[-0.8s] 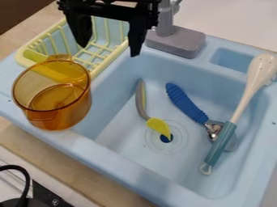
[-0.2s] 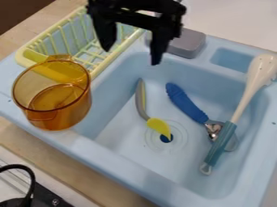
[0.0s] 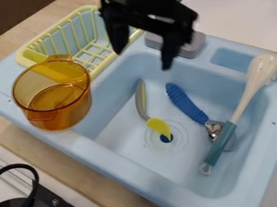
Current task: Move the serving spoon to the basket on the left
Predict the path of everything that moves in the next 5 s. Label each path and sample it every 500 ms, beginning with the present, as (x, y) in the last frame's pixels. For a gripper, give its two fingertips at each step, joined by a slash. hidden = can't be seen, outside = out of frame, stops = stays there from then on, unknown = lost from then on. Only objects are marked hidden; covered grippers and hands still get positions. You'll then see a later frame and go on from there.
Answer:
white serving spoon with teal handle: (238, 112) (238, 112) (238, 112) (238, 112) (238, 112) (238, 112) (240, 113) (237, 106) (220, 91) (173, 71) (144, 54)
black robot gripper: (118, 54)/(166, 70) (150, 82)/(191, 104) (179, 103)/(216, 130) (194, 113)/(226, 139) (201, 123)/(227, 144) (209, 133)/(228, 149) (216, 132)/(228, 143) (214, 126)/(228, 136) (203, 115)/(219, 122) (162, 102)/(180, 103) (140, 85)/(158, 82)

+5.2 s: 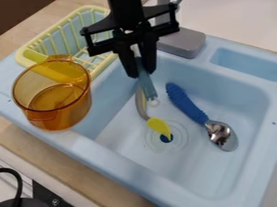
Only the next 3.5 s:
white serving spoon with teal handle: (134, 48) (125, 32) (107, 25) (93, 29) (96, 33) (97, 42) (97, 45) (98, 46)
black robot gripper: (133, 77)/(150, 73) (125, 57)/(140, 52) (110, 43)/(123, 39) (99, 43)/(112, 38) (102, 45)/(114, 40) (100, 51)/(121, 43) (100, 49)/(130, 40) (102, 44)/(139, 35)

